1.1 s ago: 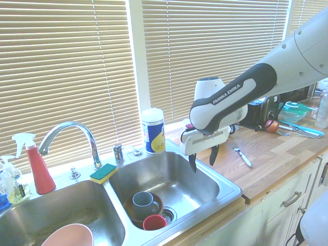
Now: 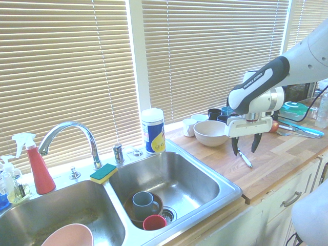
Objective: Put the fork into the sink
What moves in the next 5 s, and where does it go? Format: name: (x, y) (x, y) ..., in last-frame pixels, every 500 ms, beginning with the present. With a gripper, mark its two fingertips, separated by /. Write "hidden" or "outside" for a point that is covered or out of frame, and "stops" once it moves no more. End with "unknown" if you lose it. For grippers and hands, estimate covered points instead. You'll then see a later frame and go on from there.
silver fork: (242, 155) (242, 155) (242, 155) (242, 155) (242, 156) (236, 150) (218, 134) (189, 144) (166, 166) (159, 186) (159, 192)
robot gripper: (236, 155)/(253, 153) (237, 157)/(252, 154) (238, 158)/(252, 156) (240, 159)/(251, 158) (243, 161)/(249, 159) (238, 156)/(242, 155) (221, 140)/(225, 138) (192, 151)/(197, 149) (170, 173)/(174, 171) (163, 193)/(168, 191) (163, 199)/(167, 197)

